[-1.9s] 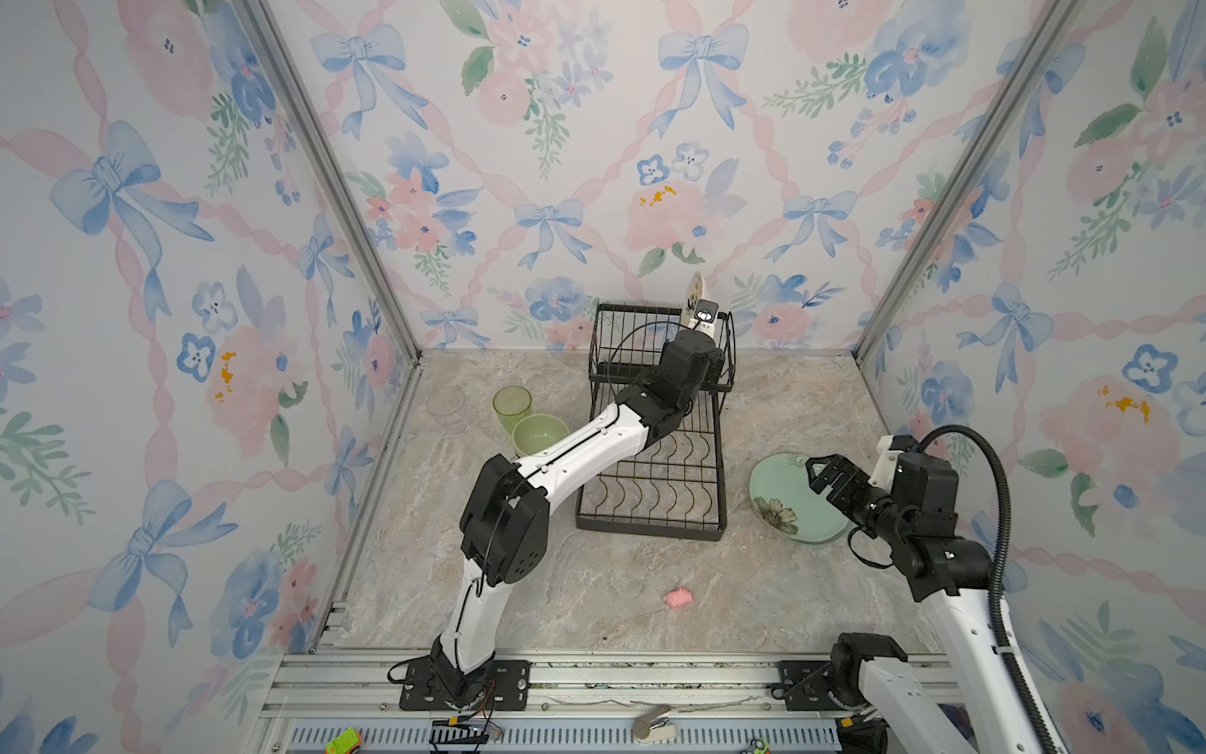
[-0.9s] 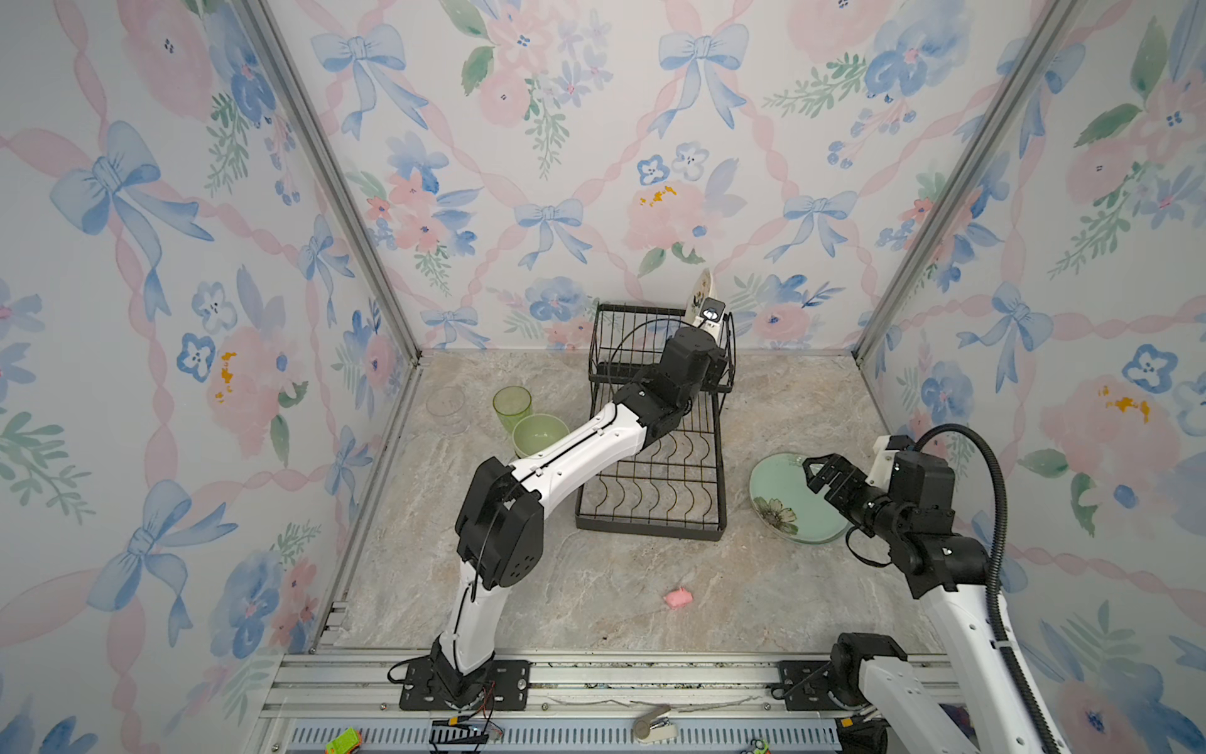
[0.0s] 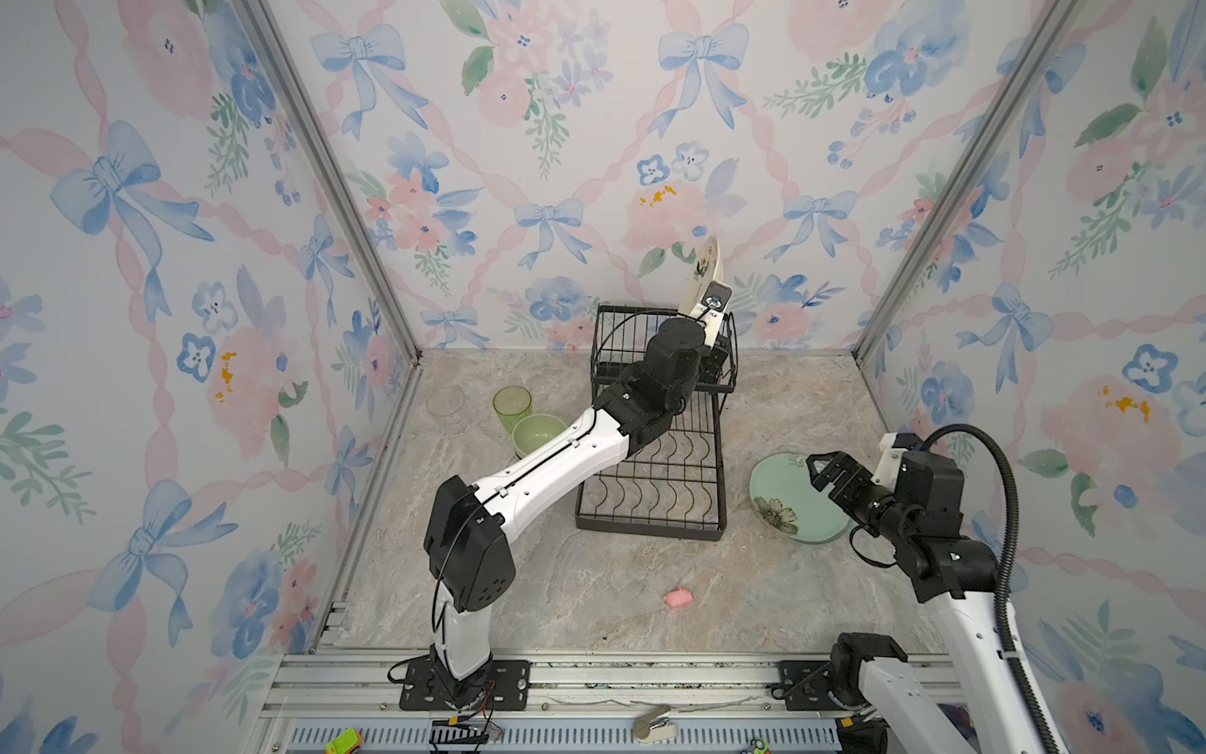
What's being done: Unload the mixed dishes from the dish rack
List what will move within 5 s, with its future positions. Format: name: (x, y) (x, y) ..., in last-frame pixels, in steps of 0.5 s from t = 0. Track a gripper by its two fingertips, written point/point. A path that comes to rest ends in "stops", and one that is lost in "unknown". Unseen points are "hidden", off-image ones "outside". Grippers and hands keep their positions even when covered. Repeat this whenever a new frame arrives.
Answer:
cream patterned plate: (701, 277) (698, 283) (685, 303) (653, 339) (624, 396) (642, 448) (657, 471) (669, 474) (677, 471) stops
robot's left gripper: (704, 313)/(712, 316) (702, 317)/(710, 321) (700, 347)/(708, 352) (649, 379)/(657, 384) (610, 427)/(617, 432) (642, 483)/(647, 489) (654, 498)/(658, 505) (664, 500)/(668, 506) (680, 495)/(683, 502) (680, 490)/(684, 496) (677, 485)/(681, 491)
robot's right gripper: (808, 459)/(844, 488) (810, 454)/(844, 483) (809, 449)/(843, 477) (797, 445)/(829, 472) (759, 435)/(792, 457) (731, 433)/(764, 453) (719, 431)/(750, 453) (713, 430)/(742, 454) (697, 434)/(725, 459) (688, 442)/(709, 461) (693, 451)/(701, 460)

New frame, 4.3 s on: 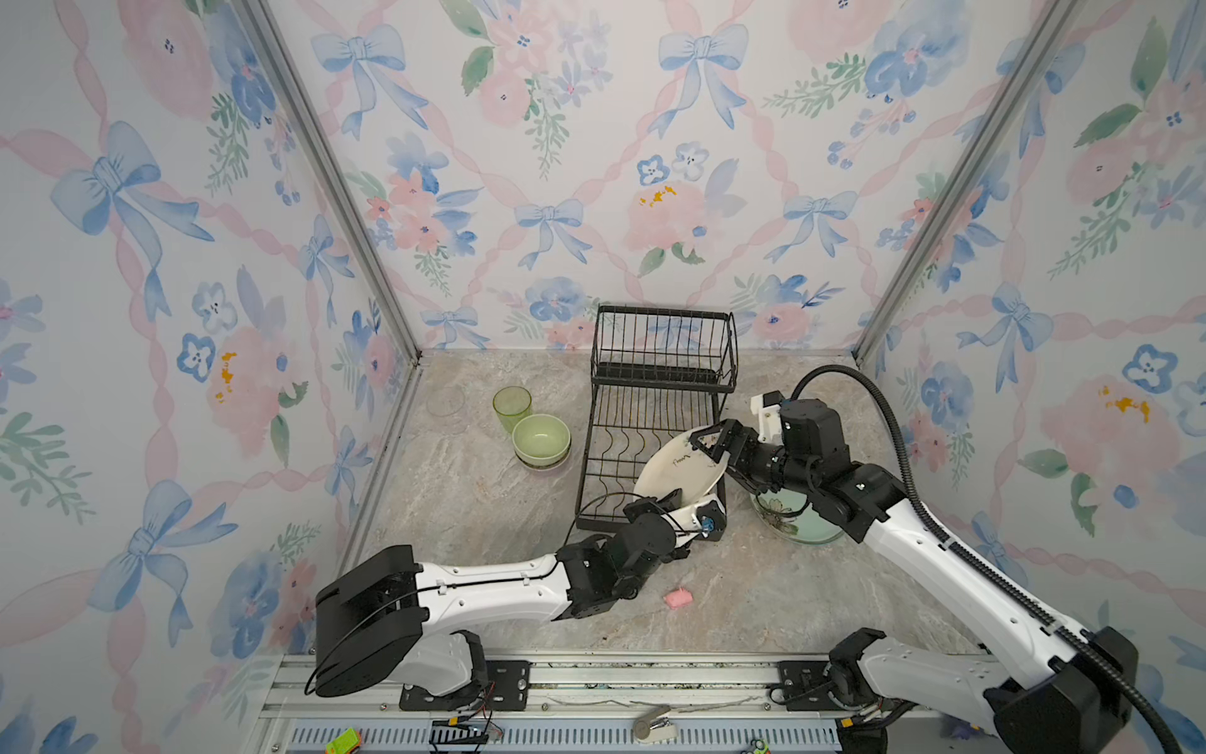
cream patterned plate: (680, 469) (678, 466) (676, 463) (675, 462) (679, 462) (709, 464) (757, 469) (799, 492) stops
robot's left gripper: (680, 491)/(684, 497) (679, 485)/(683, 492) (675, 485)/(679, 491) (662, 462)/(694, 502) (653, 461)/(690, 500) (634, 466)/(677, 507) (614, 462)/(664, 499) (607, 461)/(657, 495) stops
robot's right gripper: (690, 437)/(717, 461) (692, 447)/(703, 457) (693, 453)/(700, 461) (698, 456)/(703, 460) (704, 457)/(708, 461) (723, 456)/(727, 460) (779, 467)/(783, 472) (831, 493)/(834, 499) (825, 495)/(828, 501) (819, 489)/(833, 519) (808, 485)/(835, 525)

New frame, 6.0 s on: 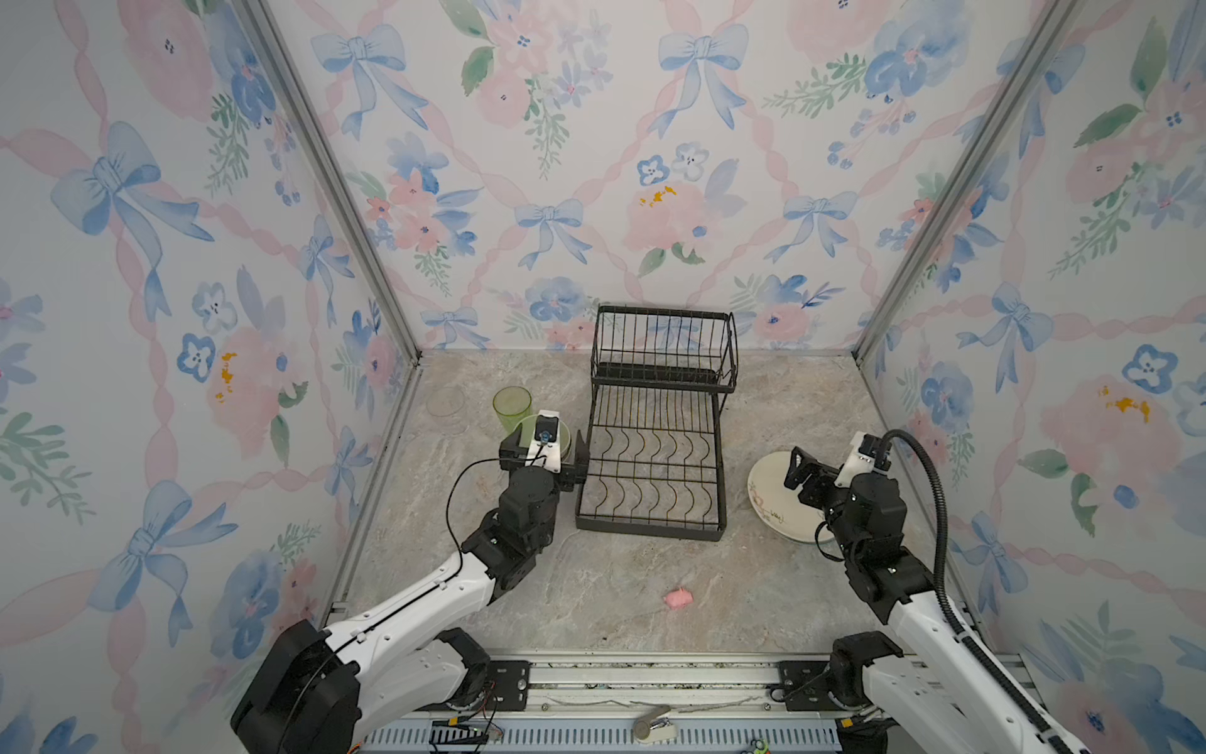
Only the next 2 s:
robot's left gripper: (523, 425)/(578, 433) (434, 450)/(485, 440) (452, 448)/(503, 443) (463, 456)/(512, 455) (464, 457)/(512, 456)
robot's right gripper: (795, 450)/(840, 466) (822, 462)/(872, 485) (817, 455)/(866, 473) (792, 446)/(841, 455) (785, 450)/(832, 455)

